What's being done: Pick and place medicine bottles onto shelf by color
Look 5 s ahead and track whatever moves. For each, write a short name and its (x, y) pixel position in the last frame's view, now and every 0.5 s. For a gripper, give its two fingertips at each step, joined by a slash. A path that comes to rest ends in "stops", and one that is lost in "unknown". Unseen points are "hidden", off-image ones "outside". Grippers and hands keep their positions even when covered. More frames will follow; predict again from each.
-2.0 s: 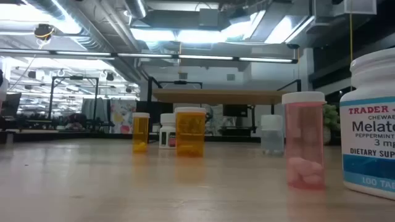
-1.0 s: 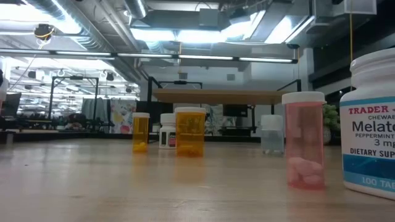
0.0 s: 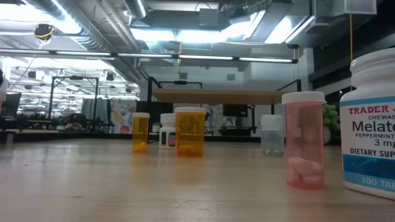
robot's left gripper: outside outside outside outside (153, 16)/(150, 9) (155, 29)/(153, 23) stops
robot's right gripper: outside (257, 8)/(258, 9) (245, 25)/(245, 27) (247, 59)/(247, 61) (274, 66)/(274, 68) (271, 54)/(271, 56) (266, 51)/(266, 53) (269, 43)/(269, 55) (340, 27)/(334, 51) outside/(390, 63) outside/(393, 83)

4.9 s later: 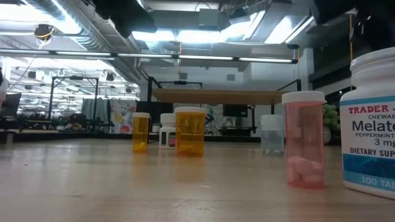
pink pill bottle: hidden hidden hidden hidden hidden hidden hidden hidden hidden (313, 59) (258, 23)
robot's right gripper: outside/(392, 85) outside outside outside outside outside outside outside outside (330, 62)/(327, 66) (258, 14)/(260, 18)

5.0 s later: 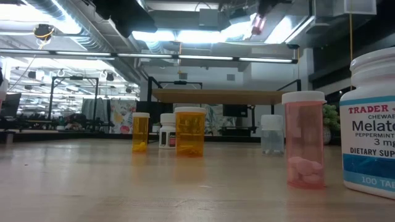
pink pill bottle: (258, 23) (255, 44) (251, 79) (250, 83) stops
robot's right gripper: (258, 14)/(260, 18) (254, 42)/(256, 43) (249, 76)/(252, 77) (246, 82)/(248, 84) (247, 82)/(249, 84) (247, 82)/(249, 84) (246, 82)/(249, 83) (242, 60)/(245, 62) (238, 24)/(241, 32) outside outside

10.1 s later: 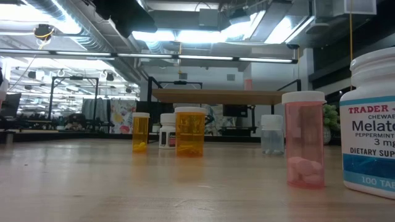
purple pill bottle: hidden hidden hidden hidden (316, 45) (255, 51) (262, 67) (272, 82) stops
robot's right gripper: outside outside outside outside (302, 30)/(305, 33) (252, 43)/(256, 43) (262, 60)/(264, 61) (271, 74)/(274, 76) (273, 76)/(277, 78) (271, 75)/(276, 78) (261, 60)/(266, 64)

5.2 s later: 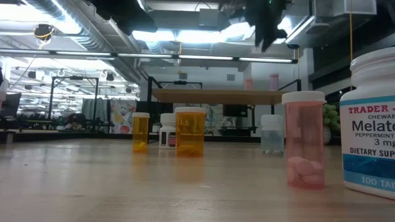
clear pill bottle: (272, 134) (272, 134) (272, 134) (272, 134) (272, 134) (272, 134) (272, 134) (258, 114) (228, 62) (231, 49) (243, 60)
robot's left gripper: (156, 27)/(153, 22) (151, 35)/(148, 30) (138, 56)/(136, 51) (139, 61)/(137, 56) (140, 63)/(138, 59) (140, 63)/(138, 59) (140, 64)/(138, 59) stops
robot's right gripper: (256, 43)/(261, 49) outside/(278, 10) (263, 53)/(260, 64) (267, 81)/(262, 87) (265, 94)/(257, 101) (274, 123)/(263, 125) (273, 130)/(262, 131) (268, 129)/(264, 131) (220, 51)/(223, 50) (219, 23)/(223, 24) (243, 69)/(247, 70)

